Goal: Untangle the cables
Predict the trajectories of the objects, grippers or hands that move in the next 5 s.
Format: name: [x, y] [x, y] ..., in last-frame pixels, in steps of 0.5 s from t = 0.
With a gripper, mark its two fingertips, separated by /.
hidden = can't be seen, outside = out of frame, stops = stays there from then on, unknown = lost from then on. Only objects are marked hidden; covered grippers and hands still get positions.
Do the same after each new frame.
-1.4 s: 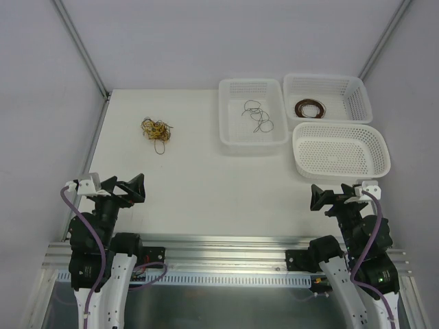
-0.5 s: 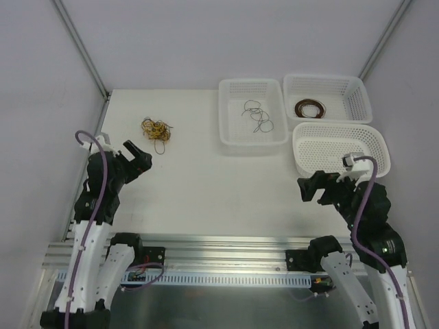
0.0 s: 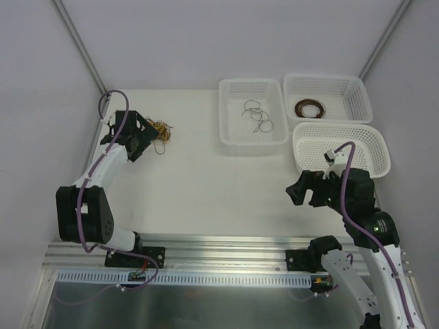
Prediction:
tangled bundle of black and yellow cables: [156, 131] [164, 134] [172, 137] [190, 166] [217, 212] [217, 213] [218, 210] [218, 205] [218, 199] [217, 203] [205, 193]
thin yellow cable: [156, 130] [164, 133] [172, 136] [191, 165] [217, 211] [218, 212] [218, 208] [219, 202] [219, 196] [219, 200] [221, 187]
thin yellow cable: [156, 130] [164, 133] [172, 136] [191, 165] [217, 211] [218, 212] [218, 209] [219, 203] [219, 198] [218, 202] [206, 192]
robot's left gripper: [141, 152]/[157, 135] [146, 137]/[158, 122] [162, 134]/[162, 134] [202, 156]/[202, 156] [211, 198]/[217, 201] [191, 198]/[207, 199] [196, 205]/[210, 204] [200, 206]/[214, 206] [205, 209]/[219, 209] [208, 205]/[217, 204] [202, 197]/[202, 197]
robot's right gripper: [288, 189]/[311, 187] [284, 190]/[306, 187] [280, 193]/[301, 190] [257, 200]/[277, 192] [236, 206]/[253, 194] [231, 201]/[244, 192] [220, 200]/[229, 193] [220, 199]/[220, 199] [222, 187]/[222, 187] [221, 191]/[221, 191] [248, 180]/[248, 180]

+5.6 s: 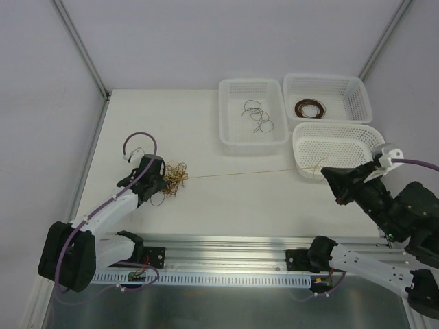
tangled bundle of black and yellow cables: [172, 179] [164, 178] [175, 183] [192, 195] [195, 199] [179, 193] [156, 183] [147, 179] [166, 178] stops
thin yellow cable: [241, 173] [246, 172] [226, 183] [211, 214] [210, 218] [238, 175] [265, 174] [336, 178] [312, 184] [281, 145] [331, 102]
thin yellow cable: [174, 178] [165, 177] [176, 183] [193, 195] [196, 199] [182, 193] [164, 185] [156, 180] [175, 180] stops
robot's left gripper: [159, 182]/[160, 182] [142, 178]/[142, 177] [169, 179]/[170, 179] [183, 190]/[184, 189] [184, 192]/[184, 192] [164, 192]/[165, 192] [138, 183]/[139, 182] [131, 182]/[131, 182] [153, 180]/[161, 175] [143, 175]/[165, 168] [134, 177]/[158, 171]
robot's right gripper: [324, 167]/[324, 167] [340, 172]/[340, 172] [268, 195]/[284, 187] [220, 195]/[233, 185] [214, 193]/[214, 193] [278, 159]/[278, 159] [325, 166]/[325, 166] [348, 171]/[348, 171] [315, 168]/[315, 168] [301, 121]/[301, 121] [351, 76]/[351, 76]

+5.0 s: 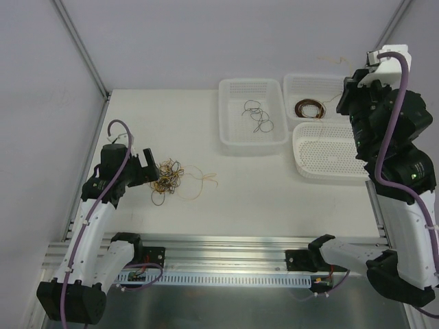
tangled bundle of black and yellow cables: [167, 178] [167, 178] [167, 178] [167, 178] [167, 178] [167, 178] [167, 178] [170, 179] [176, 182] [183, 185] [196, 186]
thin yellow cable: [331, 101] [340, 117] [332, 146] [331, 154] stops
thin yellow cable: [178, 180] [178, 180] [178, 180] [178, 180] [178, 180] [178, 180] [178, 180] [180, 180] [185, 181] [190, 183] [203, 185]
robot's left gripper: [134, 176]/[158, 171] [134, 178]/[158, 173] [135, 179]/[159, 174] [137, 180]/[161, 174] [141, 181]/[164, 176] [144, 184]/[166, 179] [152, 186]/[166, 180] [160, 183]/[168, 178] [171, 179]/[171, 179] [184, 176]/[185, 176] [179, 160]/[180, 160]
robot's right gripper: [348, 77]/[348, 77] [369, 77]/[369, 77] [352, 135]/[352, 135] [333, 142]/[348, 160] [291, 127]/[315, 134] [216, 163]/[233, 154] [198, 176]/[211, 166] [192, 174]/[206, 165] [190, 175]/[204, 166] [183, 171]/[196, 164] [196, 184]/[202, 181]

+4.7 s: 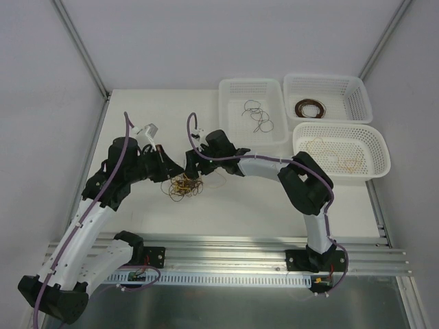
tangled bundle of black and yellow cables: [185, 185] [204, 186] [223, 188] [236, 189] [237, 190] [237, 190] [234, 191] [229, 193] [225, 195] [222, 195] [219, 193]
thin yellow cable: [191, 183] [210, 186] [229, 189] [242, 191] [245, 192] [245, 192] [240, 193] [237, 196] [234, 197] [231, 197] [228, 195]
robot's left gripper: [183, 169]/[184, 169] [174, 153]/[174, 153] [130, 134]/[131, 134] [89, 128]/[90, 128] [164, 172]/[182, 170] [214, 180]/[232, 181] [233, 184]/[239, 184] [226, 190]/[227, 189] [223, 185]/[224, 185] stops
robot's right gripper: [184, 176]/[196, 169] [206, 185]/[206, 185] [241, 179]/[241, 179] [265, 185]/[265, 185] [251, 180]/[264, 177] [258, 182]/[272, 180] [261, 189]/[274, 189] [248, 191]/[260, 189] [243, 196]/[253, 193] [238, 201]/[244, 196] [238, 197]/[238, 197]

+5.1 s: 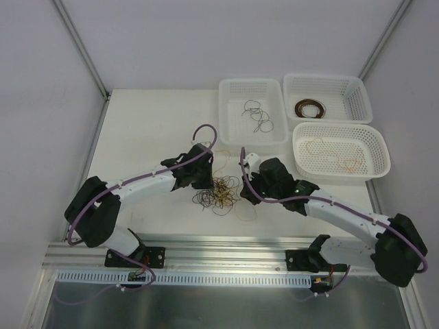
tangled bundle of black and yellow cables: [218, 193] [189, 184] [164, 174] [158, 179] [159, 183] [162, 185] [163, 185] [162, 185] [156, 187] stops
thin yellow cable: [227, 194] [225, 178] [241, 168] [225, 184] [208, 195] [204, 194] [202, 193] [203, 191] [238, 172] [284, 108] [319, 123]
robot's left gripper: [213, 185]/[214, 185] [180, 178]/[180, 178] [138, 158]/[139, 157] [132, 159]/[132, 159] [155, 171]/[155, 170] [159, 171]/[160, 171] [160, 171]/[160, 171] [157, 171]/[158, 171] [148, 174]/[149, 174] stops
robot's right gripper: [241, 194]/[241, 194] [274, 165]/[274, 165] [326, 156]/[326, 156] [319, 162]/[319, 162] [258, 189]/[274, 179] [214, 187]/[224, 176] [192, 185]/[200, 179] [198, 183]/[198, 183] [239, 137]/[239, 137] [317, 84]/[317, 84] [371, 65]/[371, 65]

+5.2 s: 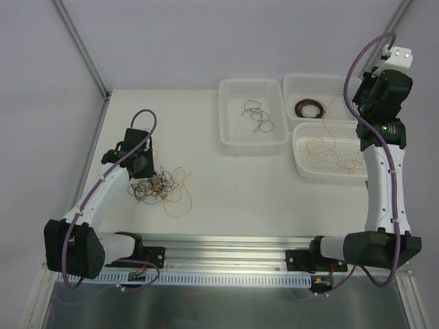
tangled bundle of black and yellow cables: [156, 187] [158, 188] [160, 188] [166, 188] [172, 188] [176, 193] [182, 191] [193, 185] [203, 181] [201, 174] [193, 187]
thin yellow cable: [331, 128] [332, 142] [333, 149] stops
robot's left gripper: [150, 175]/[151, 174] [152, 175]/[152, 175] [155, 176]/[156, 176] [163, 176]/[164, 176] [170, 174]/[171, 174] [178, 181]/[179, 181] [181, 180]/[182, 180] [168, 178]/[169, 178] [149, 172]/[149, 171] [123, 153]/[124, 153] [144, 167]/[152, 165]
robot's right gripper: [368, 84]/[368, 84] [361, 134]/[368, 142] [352, 128]/[368, 145] [254, 151]/[272, 150] [196, 190]/[207, 180] [182, 192]/[192, 184] [189, 190]/[189, 190] [237, 176]/[237, 175] [270, 162]/[270, 162] [272, 162]/[272, 162] [254, 175]/[265, 169]

